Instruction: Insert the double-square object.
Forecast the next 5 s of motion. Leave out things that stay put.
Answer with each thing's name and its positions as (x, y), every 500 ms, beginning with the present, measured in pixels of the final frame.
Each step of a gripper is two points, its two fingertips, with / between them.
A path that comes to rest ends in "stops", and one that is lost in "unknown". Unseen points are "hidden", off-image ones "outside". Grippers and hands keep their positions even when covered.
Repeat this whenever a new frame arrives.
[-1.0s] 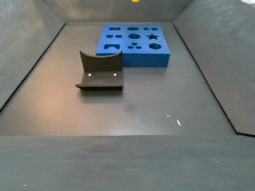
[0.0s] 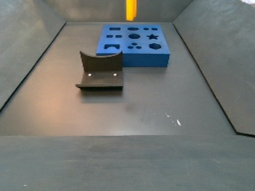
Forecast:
yellow double-square peg: (131, 9) (128, 9) (120, 12) (117, 11) (113, 12) (110, 13) (110, 14) (111, 16) (112, 17) (113, 19) (114, 21)
robot gripper: outside outside outside outside outside outside outside (110, 1)/(111, 0) (112, 6)/(112, 4) (113, 10)/(113, 8) (114, 15)/(114, 12)

